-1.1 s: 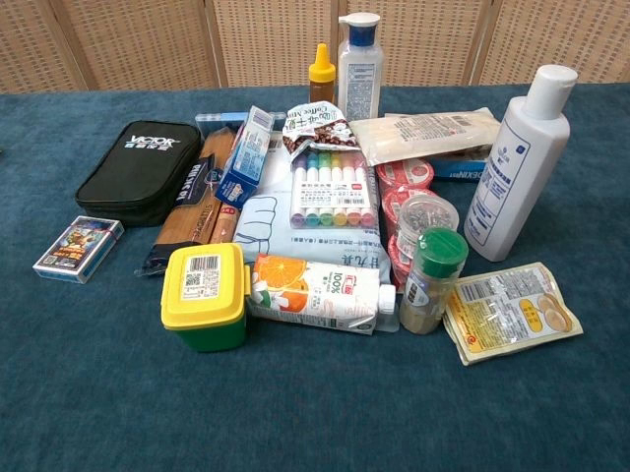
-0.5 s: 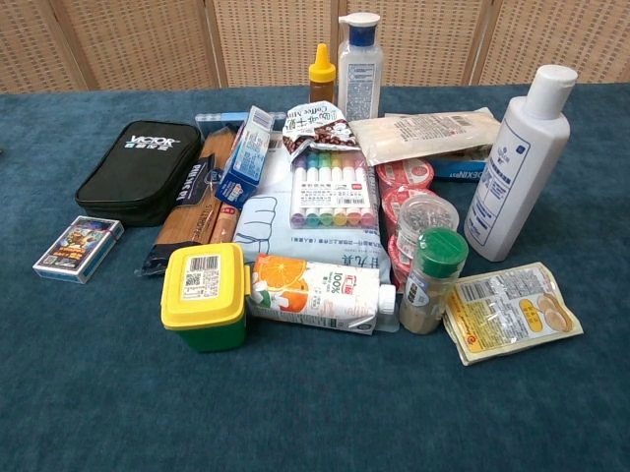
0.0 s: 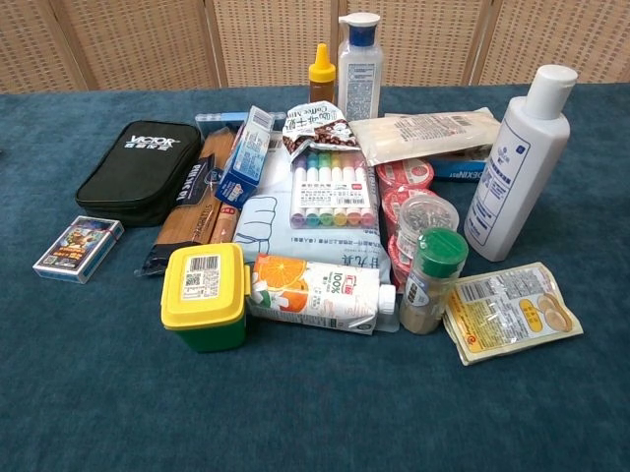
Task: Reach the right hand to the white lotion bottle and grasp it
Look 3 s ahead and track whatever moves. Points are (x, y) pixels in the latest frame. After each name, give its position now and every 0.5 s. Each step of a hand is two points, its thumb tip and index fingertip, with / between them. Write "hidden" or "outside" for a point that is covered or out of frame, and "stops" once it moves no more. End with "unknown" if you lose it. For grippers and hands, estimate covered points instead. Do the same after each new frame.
white lotion bottle: (518, 167) (518, 167) (518, 167) (518, 167) (516, 166) (512, 151) (538, 94)
right robot hand: outside (616, 199)/(597, 91) (567, 197)/(551, 102) (533, 205)/(516, 111) (508, 198)/(488, 113) (500, 174)/(490, 121) (526, 115)/(515, 62)

